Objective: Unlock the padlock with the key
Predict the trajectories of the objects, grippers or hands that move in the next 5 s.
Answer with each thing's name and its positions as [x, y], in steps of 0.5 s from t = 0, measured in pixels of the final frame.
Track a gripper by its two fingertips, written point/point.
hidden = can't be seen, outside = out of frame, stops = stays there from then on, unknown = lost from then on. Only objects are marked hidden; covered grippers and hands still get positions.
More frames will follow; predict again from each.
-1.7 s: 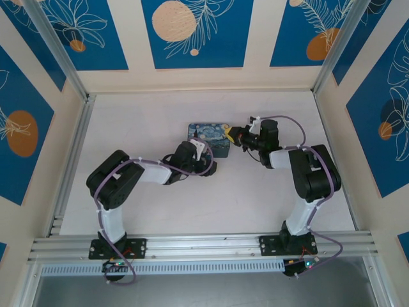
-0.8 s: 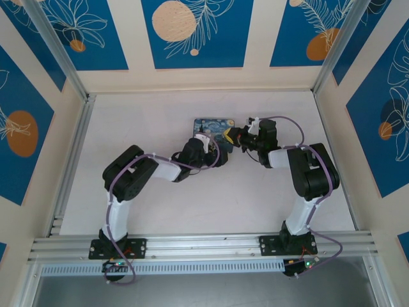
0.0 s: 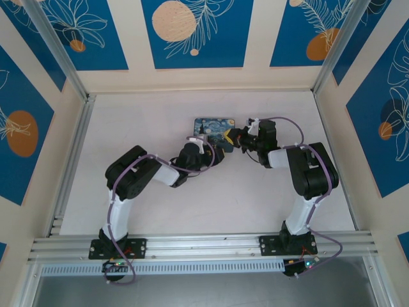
small padlock: [218, 141] [217, 141] [219, 141] [220, 141] [221, 140] [222, 140] [222, 139] [220, 141] [216, 148] [217, 151] [217, 155]
small silver keys on a ring: [222, 137] [222, 138] [222, 138] [222, 138] [222, 137] [222, 137] [223, 136] [227, 132] [233, 150] [231, 161] [231, 158]
robot's left gripper: [215, 153]/[224, 152] [215, 153]/[221, 152] [217, 151]/[223, 150] [218, 151]/[225, 150] [222, 152]/[228, 151] [223, 152]/[228, 151] [226, 149]/[227, 149] [223, 152]/[223, 152] [214, 153]/[214, 153] [216, 153]/[216, 153] [215, 158]/[215, 158]
robot's right gripper: [225, 133]/[225, 133] [225, 134]/[225, 135] [225, 134]/[225, 134] [226, 134]/[226, 134] [226, 133]/[227, 134] [227, 133]/[227, 133] [226, 132]/[226, 132] [233, 120]/[233, 120] [238, 143]/[238, 143] [234, 161]/[234, 161] [235, 158]/[235, 158]

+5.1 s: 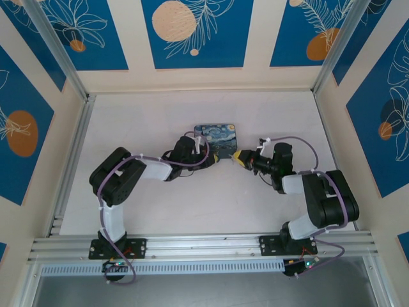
small padlock: [217, 155] [217, 155] [217, 154] [216, 150] [214, 145] [214, 143] [214, 143] [214, 147] stops
small silver keys on a ring: [231, 157] [231, 140] [228, 140] [226, 140] [225, 140] [224, 139] [224, 139] [228, 139] [227, 165] [223, 168] [220, 160]
robot's left gripper: [215, 159]/[215, 159] [215, 160]/[215, 160] [215, 159]/[216, 159] [214, 158]/[219, 157] [212, 156]/[218, 155] [214, 154]/[218, 153] [215, 153]/[216, 152] [215, 154]/[216, 154] [213, 154]/[213, 154] [213, 151]/[213, 150] [211, 149]/[212, 148]
robot's right gripper: [235, 154]/[235, 154] [234, 130]/[234, 130] [232, 138]/[232, 139] [230, 138]/[230, 138] [229, 137]/[229, 138] [228, 137]/[228, 137] [228, 136]/[228, 137] [230, 134]/[230, 134] [231, 165]/[231, 165] [225, 165]/[226, 166] [224, 159]/[224, 159]

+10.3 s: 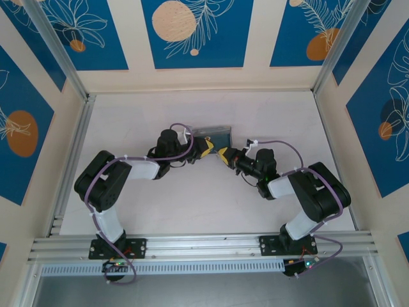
Starry Night tin box: [212, 140] [212, 140] [211, 139] [210, 139] [208, 138] [205, 136] stops
small silver keys on a ring: [216, 153] [216, 152] [215, 151] [214, 150] [212, 150] [211, 149] stops
robot's right gripper: [220, 151]/[220, 151] [220, 150]/[220, 150] [218, 149]/[218, 149] [217, 148]/[217, 148] [216, 148]/[216, 148] [214, 145]/[214, 146] stops

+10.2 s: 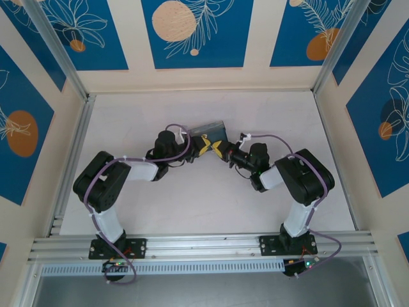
Starry Night tin box: [206, 137] [203, 136] [201, 137] [201, 138] [203, 139] [207, 141] [208, 141] [207, 141] [208, 145] [208, 147] [206, 142]
small padlock: [209, 145] [207, 143] [206, 147] [205, 150] [207, 153] [209, 155] [210, 155] [209, 157] [207, 163] [207, 165] [209, 161]
small silver keys on a ring: [211, 147] [208, 144] [209, 150] [210, 153] [211, 158] [212, 160] hidden hidden [208, 169] [207, 172] [207, 168]
robot's left gripper: [210, 145]/[210, 144] [207, 143]/[208, 142] [206, 149]/[206, 148] [206, 150]/[206, 150] [208, 154]/[208, 153] [209, 156]/[210, 155] [210, 156]/[210, 156] [210, 156]/[210, 155] [206, 164]/[207, 163] [199, 166]/[206, 160] [184, 158]/[198, 149]
robot's right gripper: [214, 144]/[214, 145] [210, 141]/[210, 142] [210, 140]/[211, 146] [216, 139]/[223, 146] [210, 160]/[218, 157] [210, 165]/[217, 160] [211, 161]/[217, 158] [211, 161]/[213, 160] [216, 166]/[228, 164] [211, 164]/[220, 168] [208, 155]/[217, 160]

